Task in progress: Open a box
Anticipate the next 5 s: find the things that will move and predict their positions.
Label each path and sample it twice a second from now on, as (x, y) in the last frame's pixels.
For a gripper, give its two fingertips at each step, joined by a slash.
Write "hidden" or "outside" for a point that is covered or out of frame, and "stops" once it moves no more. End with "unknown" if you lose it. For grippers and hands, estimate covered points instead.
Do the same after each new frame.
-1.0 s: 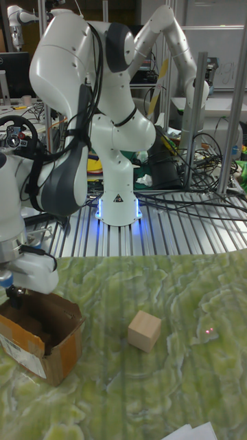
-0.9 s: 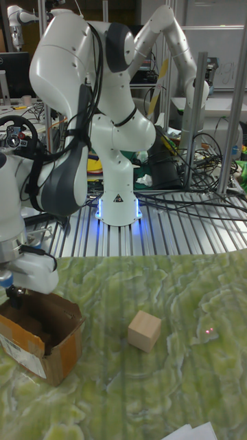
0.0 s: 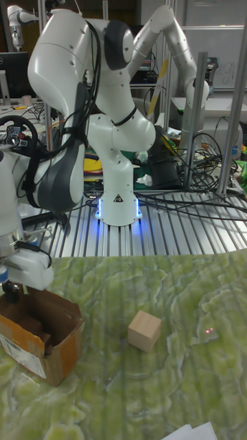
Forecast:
robot gripper: (10, 302)/(14, 303) (3, 298)/(5, 298) (0, 296)/(1, 297) outside outside (0, 286)/(2, 287) (5, 285)/(8, 286) (12, 283)/(16, 285) (17, 283)/(21, 284) (21, 283)/(25, 284) (27, 281)/(31, 282)

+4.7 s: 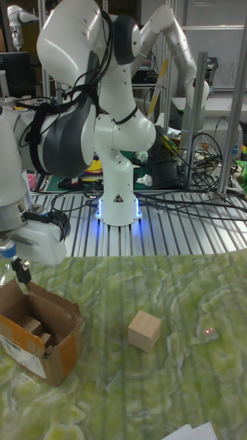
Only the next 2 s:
robot gripper: (23, 283)/(27, 284) (30, 280)/(34, 281) (37, 277)/(42, 278) (55, 269)/(60, 270) (73, 261)/(78, 262)

